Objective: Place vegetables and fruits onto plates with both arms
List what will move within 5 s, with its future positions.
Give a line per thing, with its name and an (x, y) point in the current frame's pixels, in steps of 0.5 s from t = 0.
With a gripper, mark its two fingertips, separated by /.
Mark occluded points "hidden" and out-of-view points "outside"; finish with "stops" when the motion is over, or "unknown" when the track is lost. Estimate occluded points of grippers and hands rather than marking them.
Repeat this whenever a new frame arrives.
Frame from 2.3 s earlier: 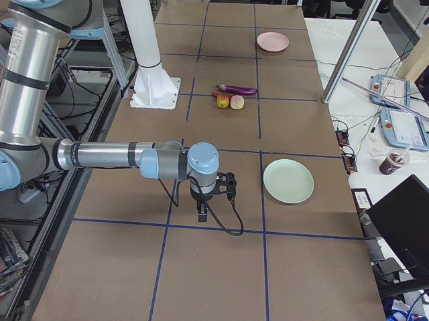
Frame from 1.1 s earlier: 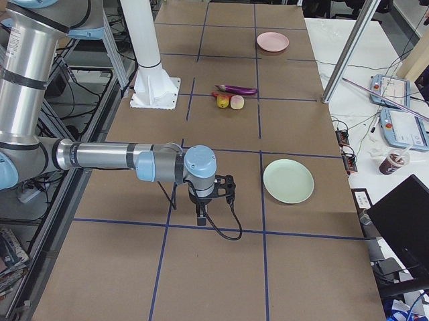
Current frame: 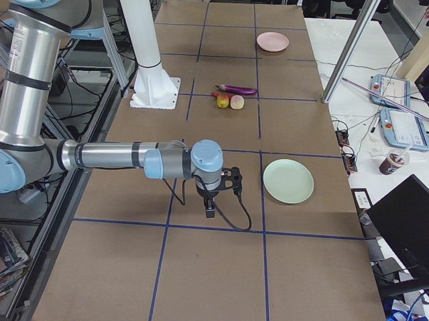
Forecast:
red-yellow pomegranate: (223, 101) hidden hidden (223, 101) (223, 101) (223, 101) (222, 100) (222, 98) (223, 98) (242, 125) (261, 151)
robot's left gripper: outside outside outside outside outside outside outside outside (240, 13)/(240, 17) (238, 42)/(238, 46) (233, 68)/(233, 73)
robot's right gripper: (211, 186)/(213, 209) (230, 152)/(231, 172) (236, 104)/(233, 120) (224, 85)/(219, 97) (222, 88)/(217, 98) (223, 93)/(218, 102) (225, 94)/(221, 104) (224, 92)/(220, 100) (224, 89)/(221, 98) (246, 109)/(246, 118) (274, 145)/(277, 156)

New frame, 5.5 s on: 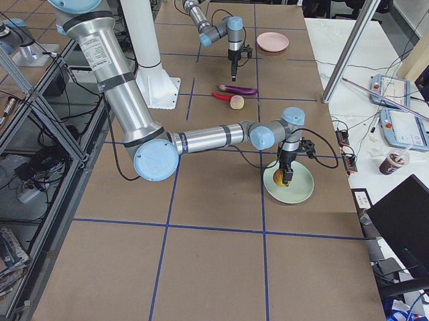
red-yellow pomegranate: (281, 178) (280, 181) (279, 184) (278, 188) stops
purple eggplant: (237, 90) (241, 87) (245, 84) (248, 81) (261, 61) (276, 40) (280, 34) stops
robot's left gripper: (235, 77)/(234, 84) (236, 84)/(235, 91) (235, 90)/(234, 95) (243, 84)/(243, 87) (264, 58)/(265, 61) (275, 39)/(276, 42) (275, 34)/(276, 37) (276, 31)/(276, 40) (275, 32)/(276, 41) (275, 36)/(276, 45) (268, 50)/(270, 58)
robot's right gripper: (280, 173)/(284, 186) (279, 175)/(283, 190) (278, 165)/(282, 181) (268, 139)/(268, 155) (249, 107)/(245, 121) (239, 92)/(236, 105) (237, 92)/(233, 104) (237, 92)/(234, 103) (238, 91)/(235, 101) (238, 95)/(235, 105) (239, 99)/(236, 107)

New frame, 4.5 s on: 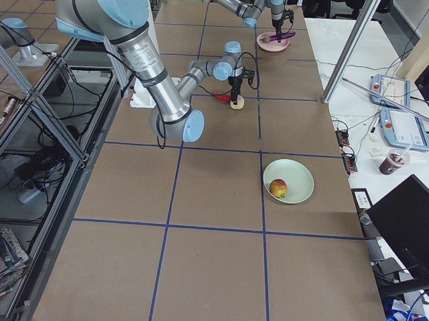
pale pink peach: (237, 102) (241, 103) (250, 110) (267, 131) (280, 149) (287, 163) (294, 176) (298, 183) stops
red chili pepper: (224, 96) (224, 96) (224, 96) (224, 97) (224, 97) (224, 97) (224, 97) (230, 92) (240, 82) (251, 72) (259, 63)
robot's left gripper: (275, 37)/(276, 46) (267, 51)/(270, 58) (253, 62)/(256, 67) (235, 73)/(238, 78) (230, 84)/(229, 89) (232, 89)/(227, 96) (233, 92)/(226, 98) (234, 97)/(228, 104) (233, 101)/(230, 104) (252, 84)/(250, 87) (272, 50)/(273, 53)
robot's right gripper: (238, 95)/(235, 105) (239, 99)/(236, 107) (250, 103)/(248, 111) (269, 125)/(268, 134) (287, 154)/(286, 163) (292, 172)/(291, 181) (293, 166)/(293, 179) (294, 158)/(294, 171) (294, 156)/(294, 169) (283, 131)/(282, 145) (257, 110)/(256, 125)

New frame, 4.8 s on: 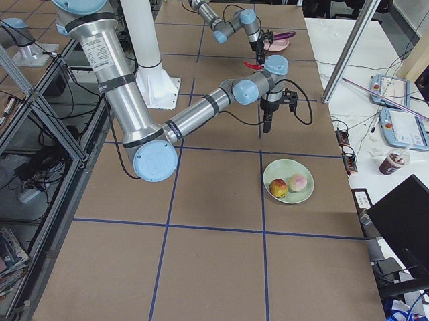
red chili pepper: (257, 66) (262, 59) (267, 52) (272, 44) stops
robot's left gripper: (265, 64)/(265, 67) (275, 40)/(277, 42) (277, 37)/(278, 41) (275, 34)/(279, 41) (261, 22)/(261, 28) (252, 4)/(250, 9) outside outside outside outside outside
robot's right gripper: (265, 116)/(264, 131) (249, 105)/(248, 120) (247, 103)/(246, 118) (242, 108)/(241, 123) (232, 128)/(230, 144) (225, 155)/(225, 173) (213, 167)/(213, 187) (209, 168)/(207, 189) (210, 180)/(207, 203) (208, 184)/(206, 207) (207, 186)/(206, 208)

